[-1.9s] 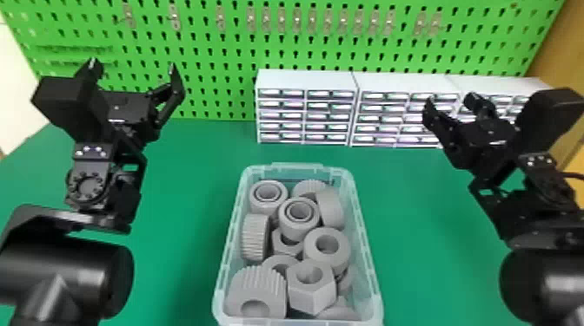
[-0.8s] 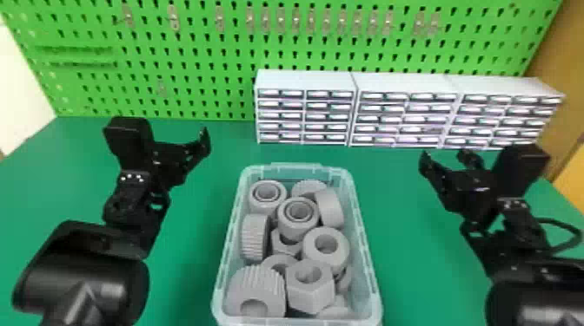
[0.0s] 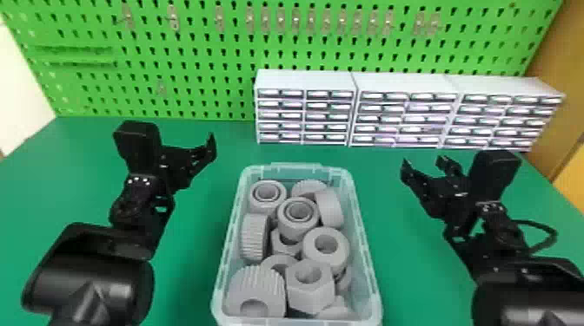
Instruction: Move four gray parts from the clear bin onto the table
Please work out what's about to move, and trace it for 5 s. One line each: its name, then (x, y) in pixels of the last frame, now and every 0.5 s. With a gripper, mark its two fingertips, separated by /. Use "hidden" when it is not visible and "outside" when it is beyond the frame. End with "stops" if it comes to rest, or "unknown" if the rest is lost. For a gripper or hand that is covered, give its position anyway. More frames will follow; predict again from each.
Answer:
robot's left gripper: (162, 127)/(213, 134) (155, 122)/(208, 130) (151, 121)/(204, 128) (148, 119)/(202, 126) (145, 117)/(200, 124) (143, 118)/(198, 125) (144, 119)/(198, 126) (144, 120)/(198, 127) (146, 120)/(200, 127) (149, 121)/(202, 128) (151, 122)/(204, 130)
robot's right gripper: (407, 157)/(438, 154) (406, 151)/(436, 149) (409, 144)/(440, 141) (404, 147)/(435, 143) (384, 142)/(414, 138) (342, 146)/(370, 139) (319, 157)/(345, 152) (318, 169)/(342, 167) (316, 180)/(339, 180) (314, 188)/(337, 187) (314, 191)/(336, 190)

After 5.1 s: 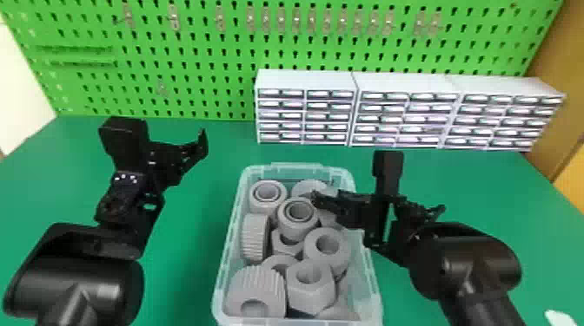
smooth gray ring: (330, 209) (320, 211) (320, 211) (322, 211) (322, 210) (322, 210) (322, 210) (322, 209) (321, 204) (325, 192) (346, 200)
gray bearing: (298, 218) (287, 227) stops
robot's right gripper: (313, 191)/(336, 190) (294, 196)/(317, 194) (293, 195)/(316, 193) (311, 192)/(335, 190) (314, 195)/(337, 194) (307, 197)/(330, 195) (310, 200)/(332, 199) (309, 208)/(332, 206) (300, 207)/(310, 205) (300, 198)/(310, 195) (330, 159)/(341, 156)

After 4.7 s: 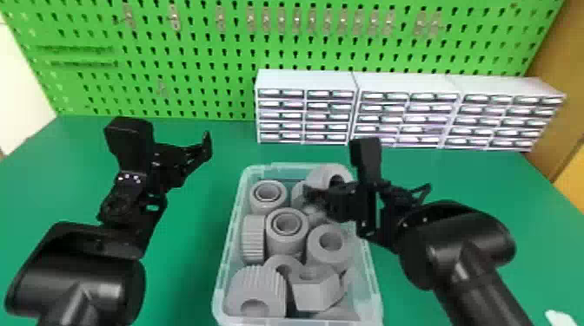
smooth gray ring: (328, 185) (358, 210) (388, 235) (413, 257) (416, 267) (416, 272) (412, 267) stops
robot's right gripper: (304, 187)/(314, 184) (361, 151)/(373, 149) (394, 204)/(406, 203) (391, 262)/(403, 261) (392, 275)/(404, 275) (384, 264)/(406, 262) (387, 243)/(413, 238) (388, 208)/(416, 202) (365, 187)/(393, 178) (331, 204)/(357, 194) (317, 224)/(342, 212)

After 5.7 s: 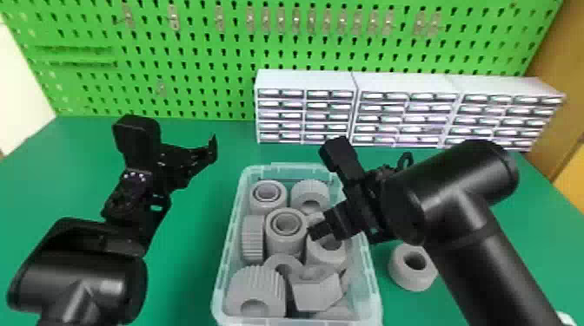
gray bearing: (287, 231) (287, 231) (287, 231) (287, 231) (287, 231) (287, 231) (287, 227) (289, 216) (290, 184) (309, 153) (372, 155)
gray bearing: (268, 199) (268, 199) (268, 199) (268, 199) (268, 199) (268, 199) (267, 198) (264, 193) (264, 188) (270, 197) (271, 202)
robot's right gripper: (310, 230)/(335, 217) (313, 228)/(337, 216) (304, 216)/(328, 203) (289, 216)/(311, 202) (287, 213)/(308, 199) (285, 216)/(305, 202) (292, 216)/(302, 209) (293, 205)/(300, 199) (291, 170)/(299, 164) (315, 138)/(325, 133) (380, 136)/(391, 132)

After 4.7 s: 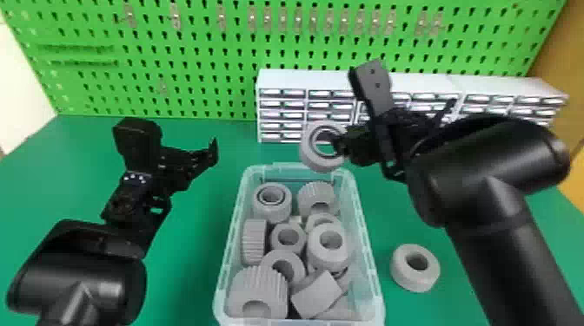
gray bearing: (323, 147) (404, 161) (429, 198) (453, 235) (473, 264) (472, 266) (468, 268) (466, 271) stops
robot's right gripper: (334, 134)/(344, 129) (416, 151)/(428, 148) (485, 214)/(499, 213) (491, 260)/(504, 260) (486, 256)/(498, 256) (482, 255)/(500, 255) (481, 254)/(502, 254) (472, 245)/(507, 244) (458, 202)/(493, 200) (411, 178)/(443, 172) (350, 174)/(377, 163)

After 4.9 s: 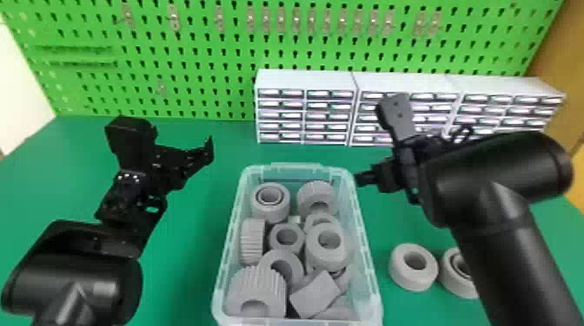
robot's right gripper: (360, 174)/(388, 164) (317, 184)/(342, 170) (308, 213)/(331, 197) (334, 198)/(358, 182) (337, 183)/(365, 166) (358, 195)/(387, 181) (368, 214)/(398, 201) (371, 216)/(401, 203) (345, 219)/(372, 204) (320, 231)/(344, 213) (314, 236)/(337, 219)

